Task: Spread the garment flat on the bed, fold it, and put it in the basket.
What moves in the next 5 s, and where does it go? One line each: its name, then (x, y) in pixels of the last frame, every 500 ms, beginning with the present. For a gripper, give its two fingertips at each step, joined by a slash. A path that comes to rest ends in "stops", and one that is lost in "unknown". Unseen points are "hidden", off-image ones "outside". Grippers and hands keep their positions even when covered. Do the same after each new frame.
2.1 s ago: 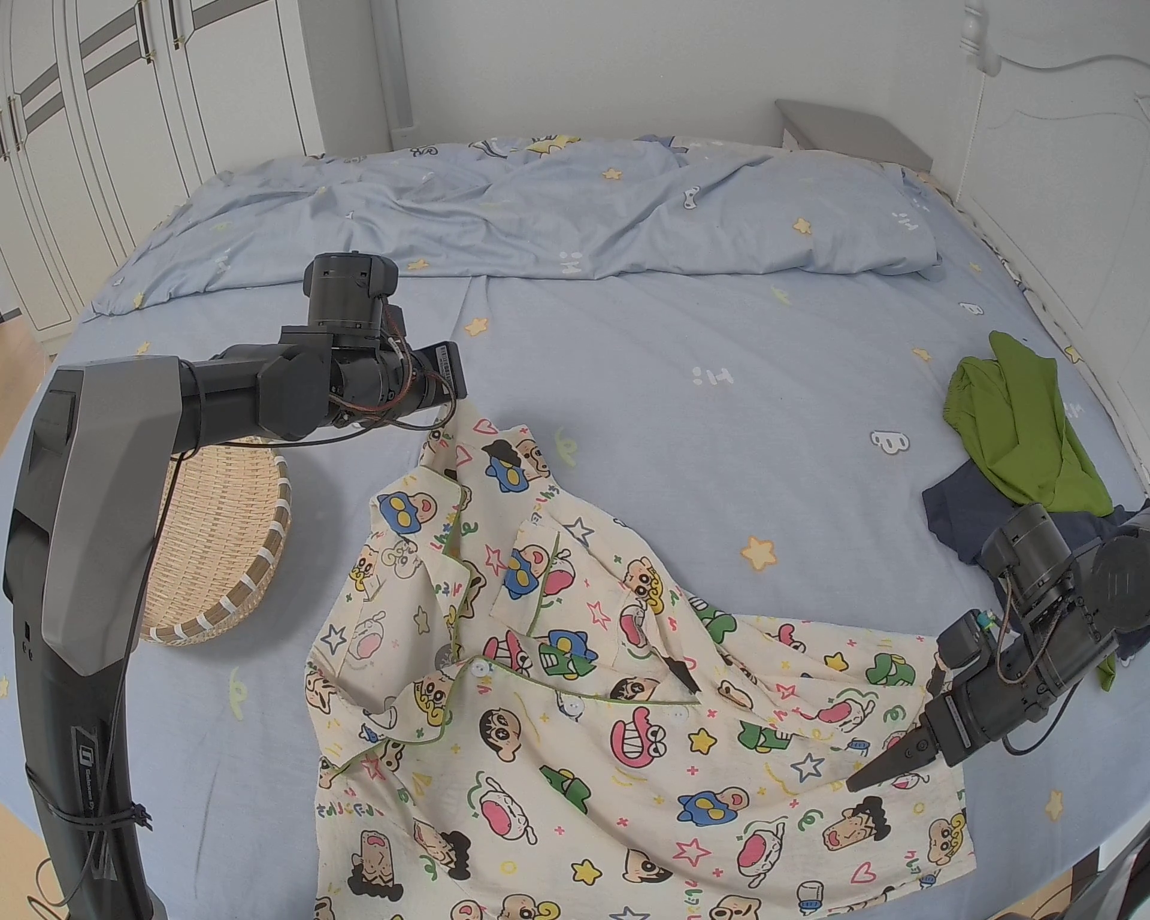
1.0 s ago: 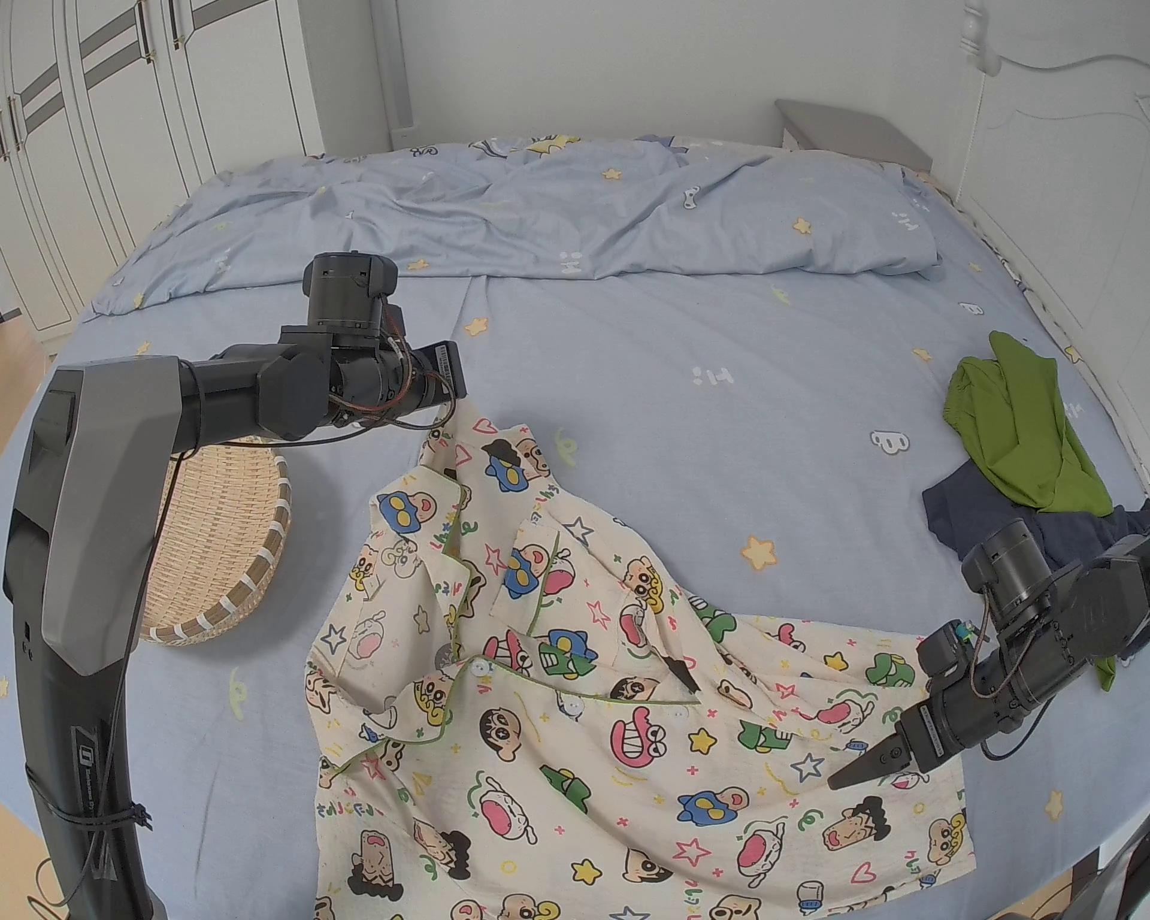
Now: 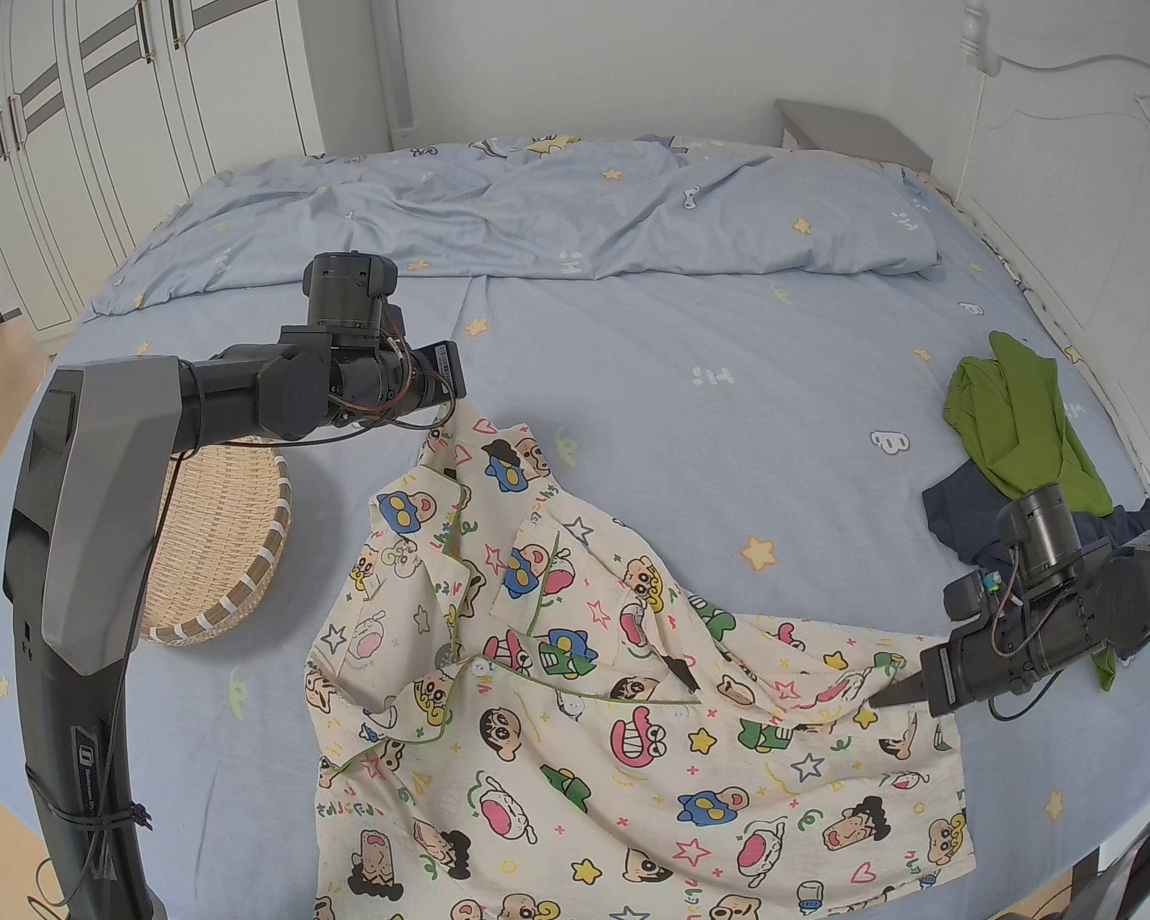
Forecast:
cream cartoon-print pajama shirt: (602, 710) (614, 697) (626, 684) stops
robot's left gripper: (442, 376)/(446, 374) (441, 372)/(445, 371) (426, 363)/(430, 362) (414, 377)/(418, 375) (397, 393)/(401, 391) (392, 398)/(396, 396) (363, 411)/(427, 390) (352, 392)/(424, 367) (325, 417)/(399, 376) (288, 459)/(366, 410) (283, 448)/(362, 398)
robot's right gripper: (867, 703)/(870, 702) (906, 559)/(909, 559) (906, 461)/(909, 462) (898, 444)/(901, 445) (897, 440)/(900, 441) (895, 446)/(898, 447) (867, 446)/(918, 465) (891, 466)/(939, 491) (906, 528)/(948, 544) (881, 590)/(923, 585) (851, 590)/(893, 590)

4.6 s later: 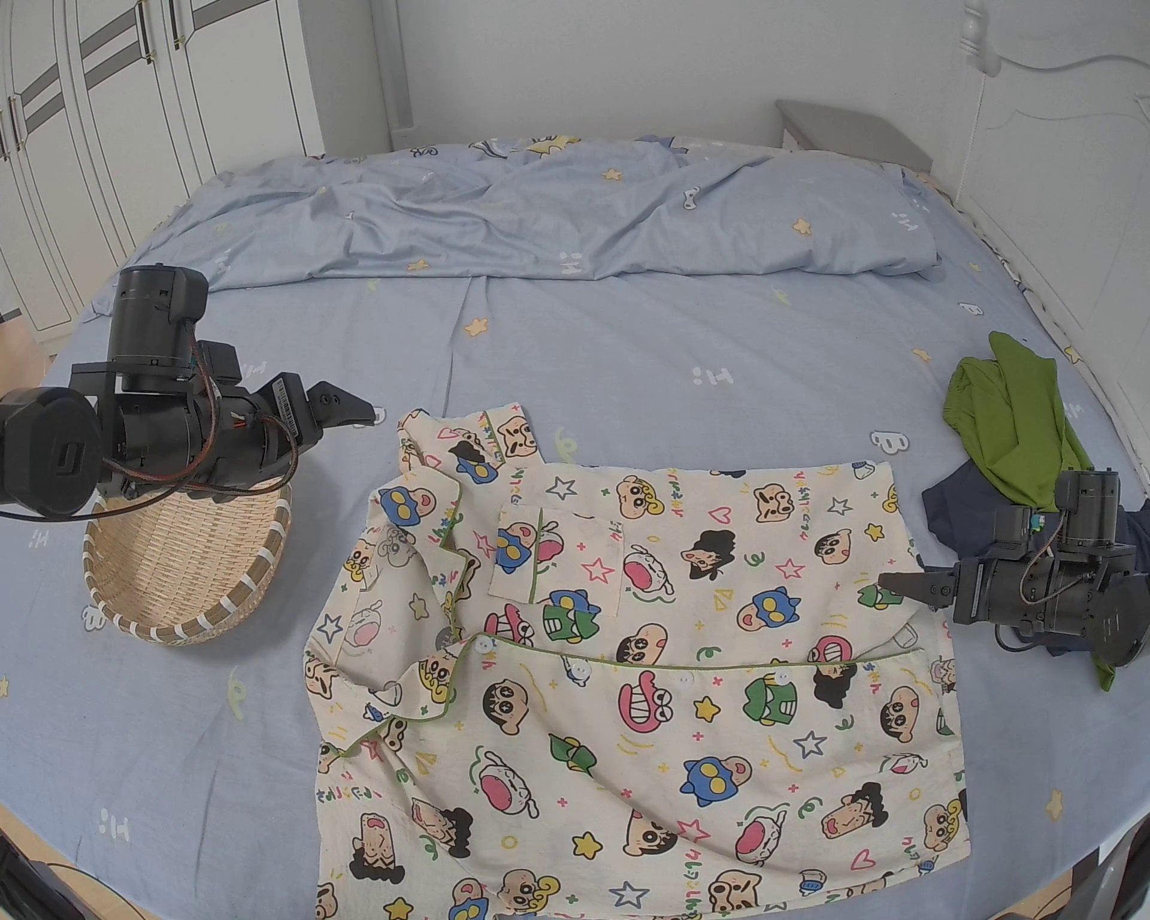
robot's left gripper: (285, 454)/(363, 405) (283, 448)/(362, 397) (283, 448)/(362, 397) (282, 448)/(361, 397) (282, 448)/(360, 398) (282, 449)/(361, 398) (281, 450)/(360, 399) (281, 449)/(359, 398) (299, 449)/(377, 399) (395, 358)/(474, 306) (460, 389)/(538, 349)
robot's right gripper: (876, 583)/(919, 576) (849, 593)/(891, 594) (851, 598)/(892, 604) (861, 594)/(902, 602) (859, 596)/(899, 604) (890, 599)/(893, 599) (926, 573)/(929, 574) (934, 580)/(938, 582) (925, 548)/(965, 573) (942, 519)/(981, 543) (956, 500)/(994, 521)

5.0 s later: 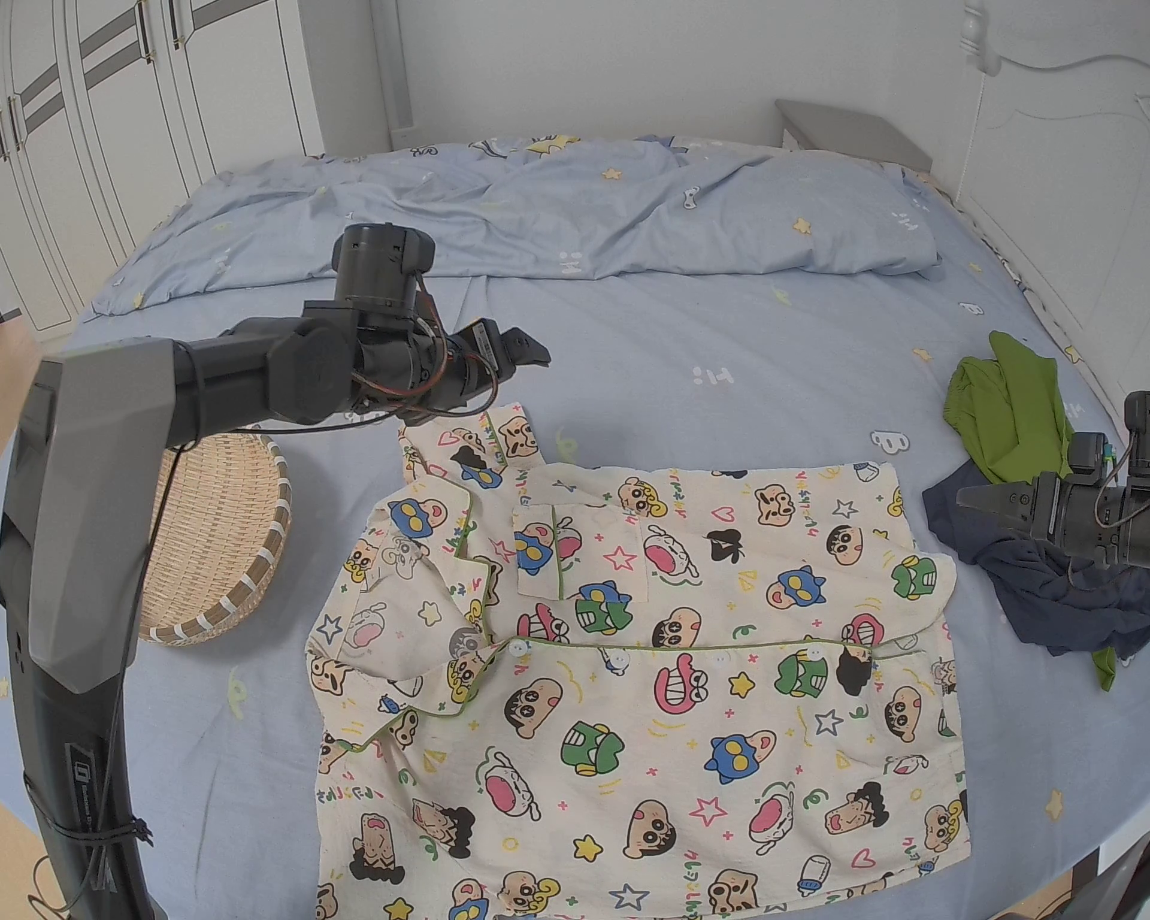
cream cartoon-print pajama shirt: (632, 677) (632, 677) (632, 677) (632, 677) (632, 677) (632, 677) (631, 668) (627, 632) stops
robot's left gripper: (460, 389)/(538, 349) (475, 460)/(547, 422) (471, 446)/(543, 406) (431, 369)/(507, 311) (345, 360)/(419, 279) (281, 611)/(342, 558) (279, 861)/(322, 875) (280, 851)/(321, 867) (294, 720)/(351, 736) (287, 744)/(345, 748) (272, 728)/(328, 724)
robot's right gripper: (956, 500)/(994, 521) (959, 493)/(997, 512) (957, 497)/(994, 515) (965, 487)/(999, 507) (965, 533)/(999, 553) (967, 667)/(1000, 676) (952, 807)/(986, 799) (948, 816)/(982, 807) (941, 767)/(969, 766) (938, 798)/(959, 796) (938, 797)/(960, 796)

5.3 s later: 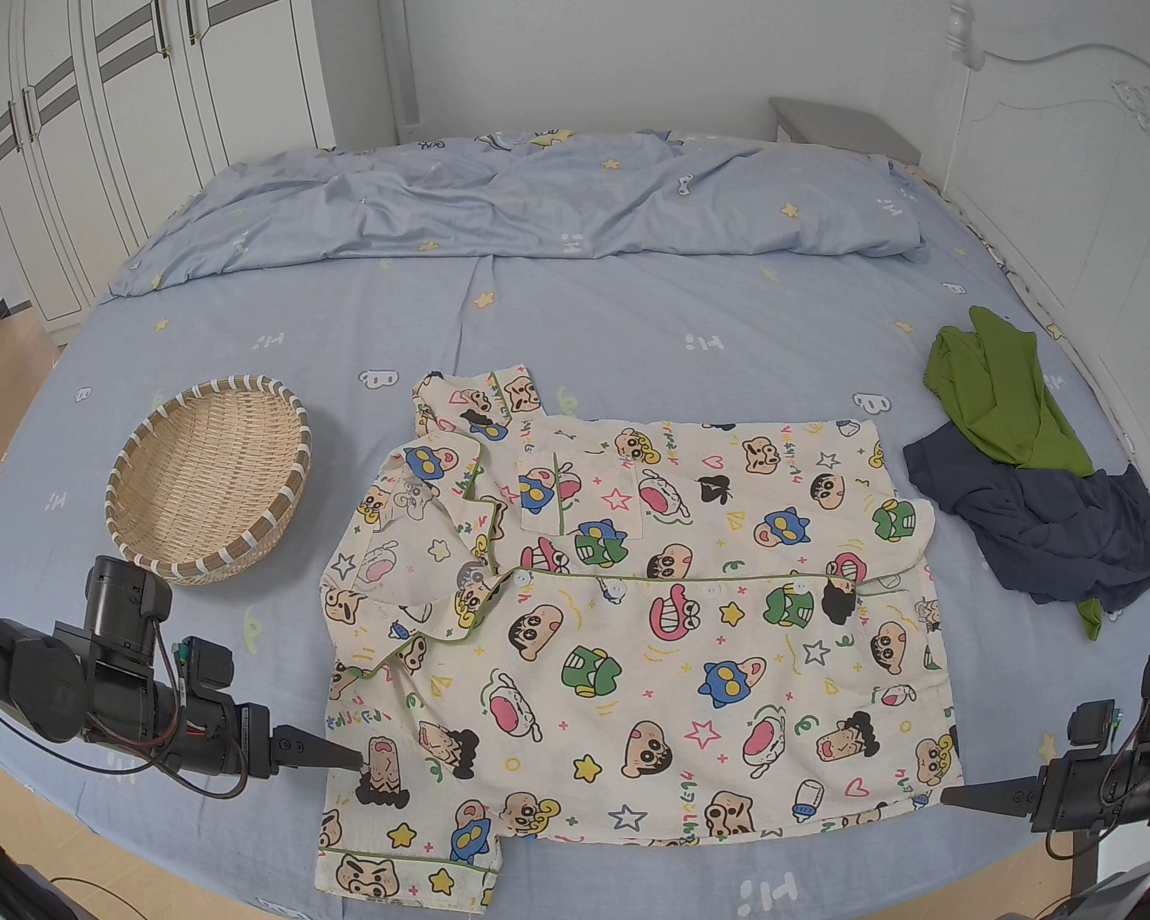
cream cartoon-print pajama shirt: (625, 627) (625, 627) (625, 627) (625, 627) (624, 627) (624, 627) (624, 627) (624, 627) (624, 625) (622, 618) (622, 579)
robot's left gripper: (293, 749)/(351, 748) (321, 769)/(381, 770) (334, 776)/(394, 779) (363, 778)/(367, 778) (347, 767)/(350, 767) (345, 763)/(348, 763) (347, 764)/(350, 764) (347, 764)/(350, 764) (347, 764)/(350, 764) (348, 739)/(351, 739) (365, 633)/(369, 632)
robot's right gripper: (938, 797)/(960, 796) (940, 794)/(961, 794) (940, 793)/(962, 793) (940, 794)/(962, 794) (929, 774)/(957, 786) (920, 771)/(951, 790) (919, 774)/(951, 793) (916, 771)/(946, 791) (931, 778)/(933, 779) (935, 764)/(936, 765) (939, 661)/(941, 662)

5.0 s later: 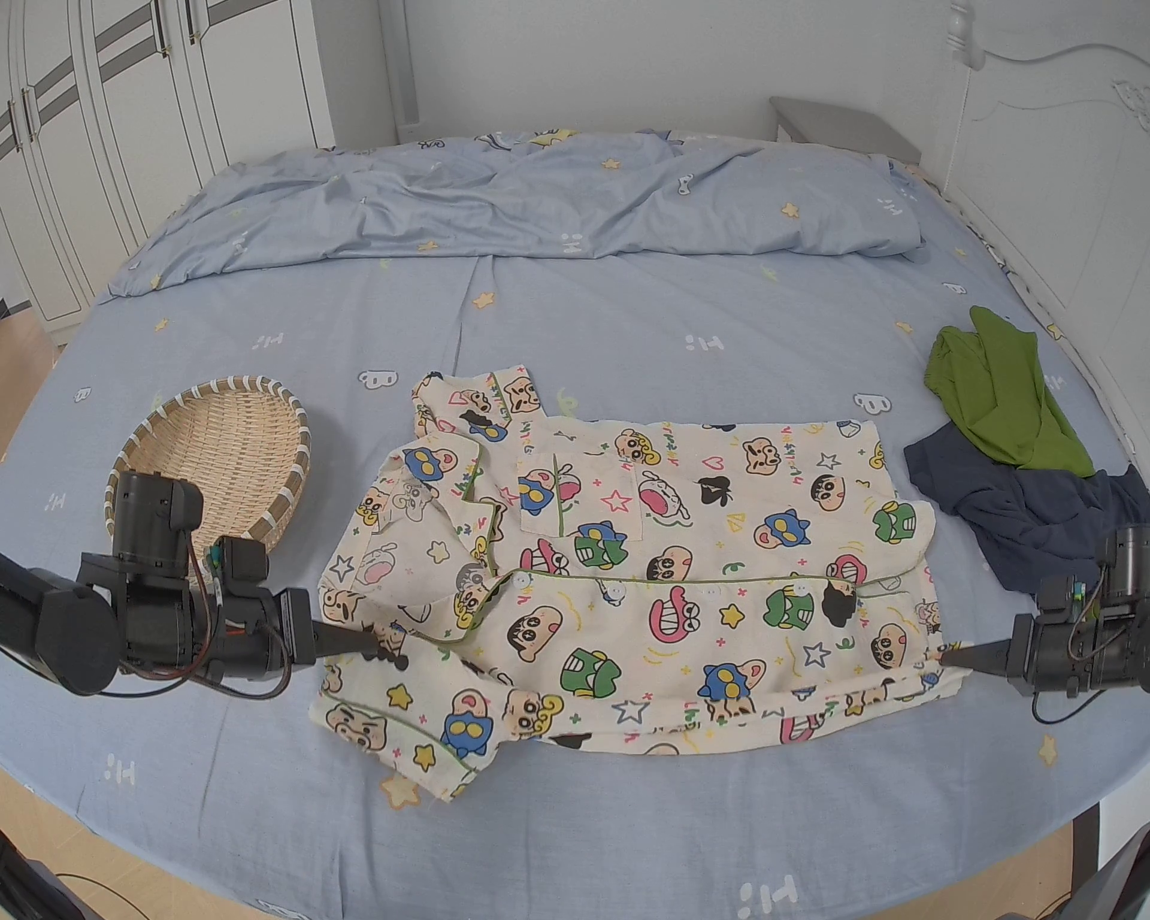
cream cartoon-print pajama shirt: (622, 579) (625, 548) (625, 541) stops
robot's left gripper: (365, 633)/(369, 632) (386, 541)/(389, 539) (381, 518)/(384, 517) (367, 537)/(413, 513) (332, 514)/(394, 482) (369, 495)/(435, 454) (515, 533)/(588, 491) (578, 572)/(658, 541) (575, 548)/(654, 516) (571, 536)/(648, 500) (560, 526)/(637, 488)
robot's right gripper: (939, 661)/(941, 662) (933, 572)/(935, 573) (917, 570)/(919, 572) (903, 568)/(926, 588) (922, 530)/(950, 559) (922, 523)/(949, 549) (884, 562)/(913, 583) (881, 563)/(910, 584) (850, 594)/(886, 608) (856, 594)/(897, 611) (876, 581)/(915, 600)

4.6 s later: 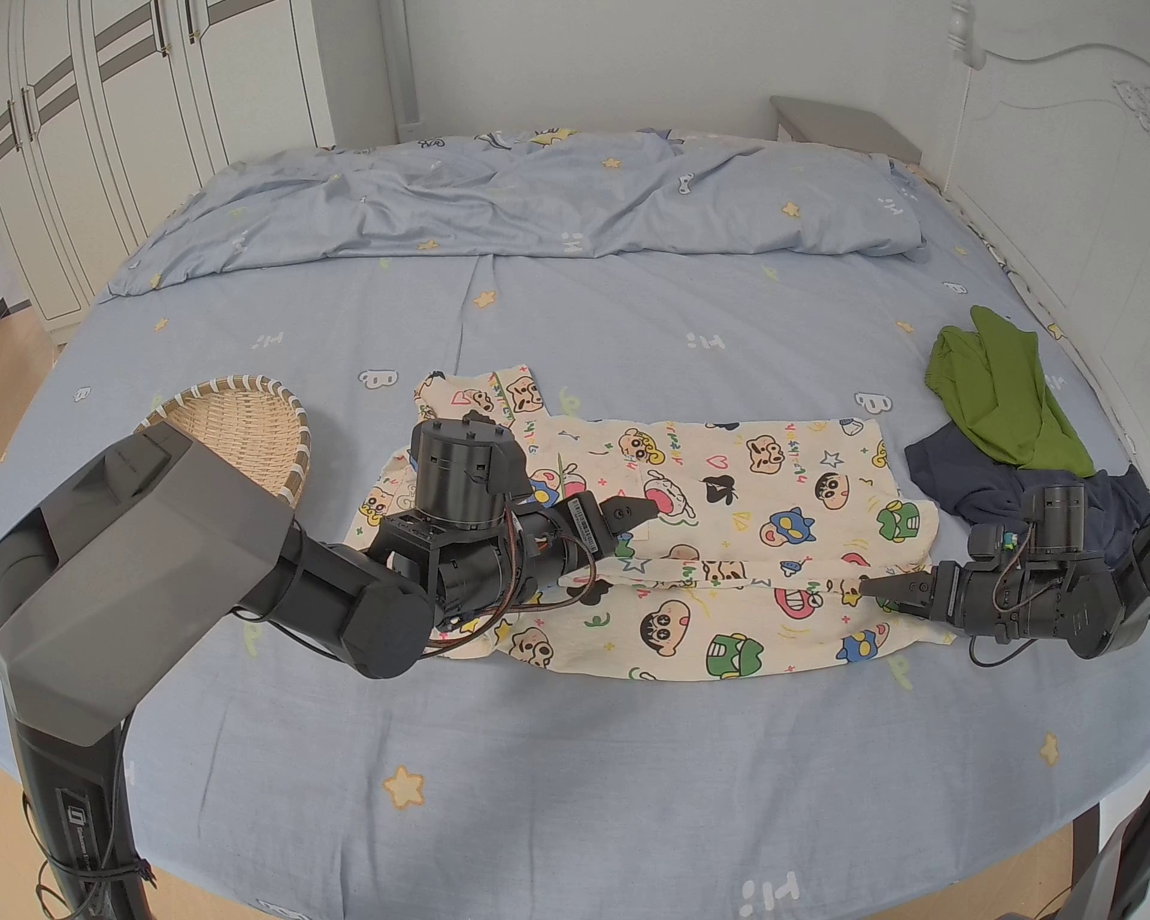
robot's left gripper: (568, 534)/(645, 498) (556, 519)/(634, 480) (477, 525)/(548, 465) (361, 617)/(409, 550) (355, 598)/(397, 531) (364, 560)/(403, 492) (383, 532)/(423, 468) (376, 518)/(414, 454) (308, 541)/(345, 466) (304, 660)/(332, 579) (352, 654)/(386, 580)
robot's right gripper: (863, 592)/(902, 610) (876, 576)/(915, 596) (896, 554)/(926, 579) (907, 687)/(933, 706) (906, 734)/(932, 749) (904, 737)/(931, 752) (905, 735)/(932, 749) (906, 732)/(933, 746) (906, 735)/(932, 748) stops

